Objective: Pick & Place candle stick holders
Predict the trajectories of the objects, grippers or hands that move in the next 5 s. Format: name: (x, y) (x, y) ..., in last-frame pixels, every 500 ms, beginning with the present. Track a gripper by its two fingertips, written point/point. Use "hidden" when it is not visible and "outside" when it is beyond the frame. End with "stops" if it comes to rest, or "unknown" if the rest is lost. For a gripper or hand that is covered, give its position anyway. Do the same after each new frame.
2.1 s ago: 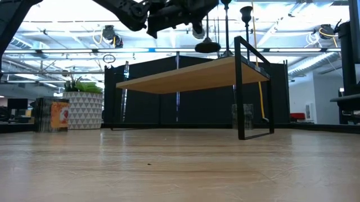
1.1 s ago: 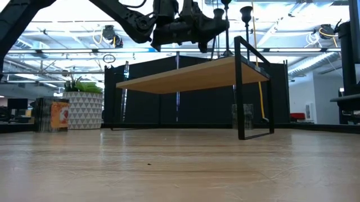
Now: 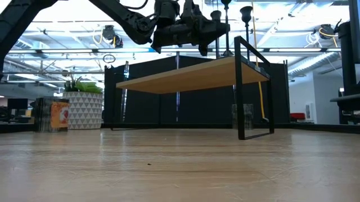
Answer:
robot's left gripper: (229, 26)/(229, 24) (229, 23)/(228, 21) (230, 25)/(229, 23) (230, 31)/(229, 29) (229, 33)/(228, 31) (223, 42)/(221, 33) (217, 41)/(215, 30) (189, 46)/(189, 36) (146, 51)/(149, 43) (123, 40)/(127, 33) (87, 63)/(94, 58)

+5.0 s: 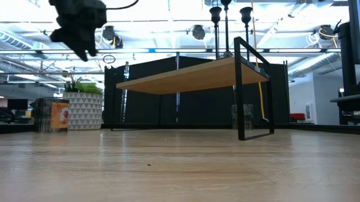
bark candle holder with orange label: (52, 115) (52, 115) (52, 115) (52, 115) (52, 115) (52, 115) (52, 115) (52, 115) (52, 114) (60, 92) (109, 39)
robot's left gripper: (87, 63)/(94, 58) (61, 73)/(70, 72) (48, 92)/(57, 93) (60, 93)/(69, 94) (59, 94)/(68, 94) (54, 98)/(63, 99) (51, 108)/(59, 110) (62, 110)/(62, 110) (63, 108)/(63, 108) (70, 87)/(70, 87) (118, 14)/(118, 14)
robot's right gripper: outside outside outside (294, 20)/(294, 20) (288, 34)/(288, 34) (288, 34)/(288, 34) stops

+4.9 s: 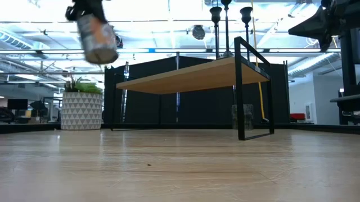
bark candle holder with orange label: (98, 39) (152, 42) (156, 59) (159, 70) stops
robot's left gripper: (106, 23)/(106, 23) (158, 30)/(158, 30) (167, 59)/(167, 59) (166, 64)/(166, 64) (166, 63)/(166, 63) (165, 64)/(165, 63) (165, 63)/(166, 63) (162, 60)/(165, 58) outside outside (1, 22)/(1, 14)

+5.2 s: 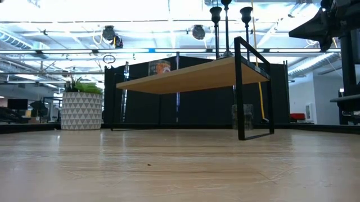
gray bark candle holder: hidden hidden hidden hidden hidden (42, 27) (111, 14) (132, 29) (144, 50) (142, 61) (142, 65)
robot's left gripper: outside outside outside outside outside (18, 20)/(18, 20) (101, 8)/(101, 8) (128, 27)/(128, 27) (133, 50)/(133, 50) (133, 60)/(133, 60) (133, 60)/(133, 60)

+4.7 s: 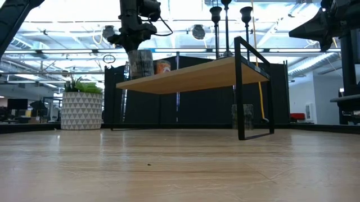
robot's left gripper: (132, 61)/(132, 61) (132, 61)/(132, 61) (130, 63)/(130, 63) (129, 64)/(129, 64) (127, 65)/(130, 64) (124, 58)/(129, 57) (117, 28)/(121, 25) (118, 1)/outside (111, 19)/(114, 14) (99, 25)/(102, 18) (98, 23)/(100, 17)
robot's right gripper: (288, 35)/(288, 35) (288, 35)/(288, 35) (289, 36)/(289, 36) (289, 35)/(289, 35) (289, 35)/(289, 35) (289, 35)/(289, 35) (287, 26)/(287, 26) (269, 40)/(269, 40) (256, 46)/(256, 46) (255, 75)/(256, 75) (253, 90)/(260, 92)

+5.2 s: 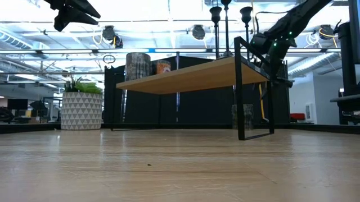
gray bark candle holder: (242, 117) (242, 117) (242, 117) (242, 117) (241, 116) (242, 112) (237, 90) (228, 45) (206, 30) (196, 29) (193, 37)
robot's left gripper: (99, 23)/(100, 17) (99, 23)/(100, 18) (103, 35)/(104, 29) (99, 35)/(101, 29) (99, 34)/(100, 28) (99, 34)/(100, 28) (99, 34)/(100, 28) (99, 36)/(100, 29) (101, 39)/(103, 33) (104, 46)/(106, 40) (107, 41)/(109, 35)
robot's right gripper: (252, 96)/(260, 98) (246, 104)/(253, 106) (248, 105)/(254, 108) (247, 109)/(254, 111) (248, 112)/(249, 112) (252, 110)/(252, 110) (247, 89)/(247, 89) (238, 44)/(238, 44) (217, 29)/(217, 29) (204, 27)/(204, 27) (199, 42)/(199, 42)

